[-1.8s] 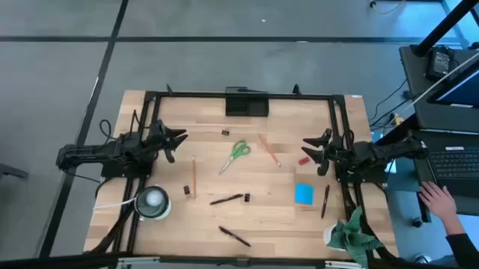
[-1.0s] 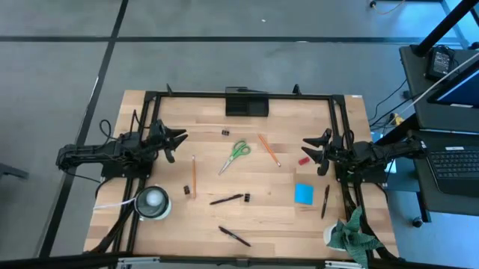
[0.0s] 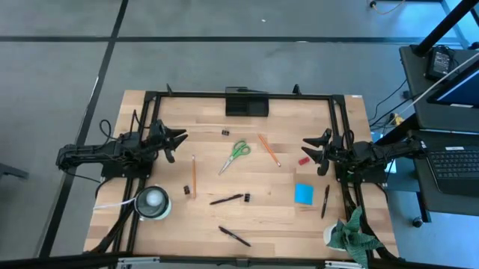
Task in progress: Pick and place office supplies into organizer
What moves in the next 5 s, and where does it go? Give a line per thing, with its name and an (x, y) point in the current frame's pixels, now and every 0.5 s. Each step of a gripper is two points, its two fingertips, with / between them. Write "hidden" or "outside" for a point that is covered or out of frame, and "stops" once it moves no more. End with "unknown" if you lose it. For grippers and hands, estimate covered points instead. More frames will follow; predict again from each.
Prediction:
robot's left gripper: (187, 131)/(189, 136) (187, 131)/(189, 136) (187, 131)/(189, 136) (187, 131)/(189, 136) (186, 129)/(188, 133) (185, 126)/(187, 130) (187, 130)/(189, 135) (199, 131)/(200, 136) (223, 129)/(225, 132) (227, 125)/(230, 129) (226, 127)/(229, 132)
robot's right gripper: (302, 148)/(303, 140) (302, 147)/(304, 140) (302, 147)/(304, 139) (302, 147)/(304, 139) (302, 147)/(304, 139) (302, 147)/(304, 139) (303, 144)/(304, 137) (304, 139)/(307, 133) stops

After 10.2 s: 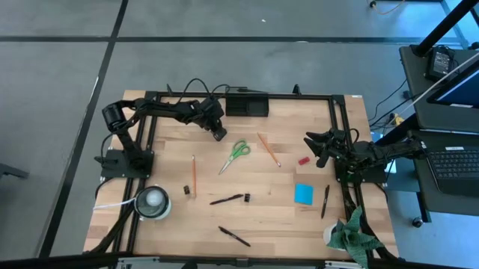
black binder clip: (225, 132) (225, 130) (230, 118) (232, 106) (230, 105) (230, 107) stops
robot's left gripper: (222, 129)/(223, 130) (224, 128)/(224, 128) (229, 123)/(230, 123) (233, 109)/(233, 109) (231, 107)/(231, 107) (231, 109)/(231, 109) (231, 108)/(232, 110) (237, 109)/(238, 110) (227, 121)/(228, 122) (226, 125)/(227, 127) (228, 129)/(228, 130)
robot's right gripper: (304, 139)/(306, 133) (304, 139)/(306, 133) (304, 139)/(306, 133) (304, 139)/(306, 133) (304, 139)/(307, 133) (304, 139)/(307, 133) (304, 139)/(307, 133) (308, 134)/(310, 127) (290, 138)/(294, 129) (297, 153)/(297, 143) (299, 160)/(298, 151)

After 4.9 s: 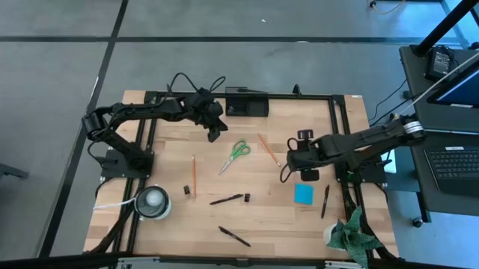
robot's left gripper: (227, 128)/(228, 130) (228, 129)/(228, 131) (228, 129)/(228, 131) (228, 129)/(228, 130) (228, 129)/(228, 130) (228, 129)/(228, 131) (228, 129)/(228, 130) (228, 129)/(228, 130) (228, 129)/(228, 130) (227, 129)/(228, 131) (216, 138)/(217, 140)
robot's right gripper: (299, 159)/(298, 150) (297, 154)/(298, 145) (296, 155)/(297, 145) (300, 164)/(297, 154) (304, 165)/(301, 155) (304, 164)/(301, 154) (304, 164)/(301, 155) (305, 168)/(301, 161) (305, 166)/(303, 163) (301, 164)/(300, 161) (270, 148)/(270, 145)

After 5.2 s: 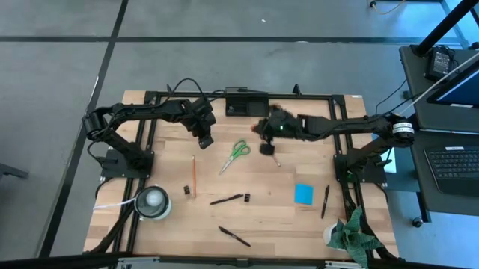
red eraser: (255, 129) (237, 106) hidden hidden hidden hidden hidden (232, 110) stops
robot's left gripper: (211, 141)/(211, 142) (208, 143)/(209, 144) (209, 147)/(210, 148) (209, 147)/(210, 148) (210, 147)/(210, 148) (210, 147)/(210, 148) (210, 147)/(210, 148) (210, 148)/(210, 150) (219, 155)/(220, 157) (226, 163)/(227, 165) (227, 165)/(227, 166)
robot's right gripper: (252, 129)/(253, 126) (236, 108)/(238, 106) (236, 105)/(238, 103) (237, 107)/(238, 104) (237, 106)/(238, 103) (237, 106)/(239, 103) (237, 107)/(239, 102) (237, 114)/(238, 108) (244, 140)/(242, 135) stops

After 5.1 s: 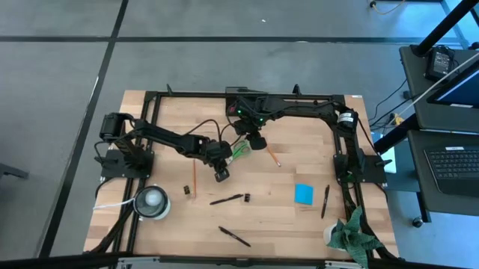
robot's right gripper: (245, 140)/(243, 134) (245, 140)/(243, 134) (247, 146)/(244, 141) (241, 144)/(240, 138) (242, 134)/(244, 130) (242, 140)/(244, 136) (240, 139)/(243, 135) (247, 142)/(249, 138) (238, 139)/(238, 134) stops

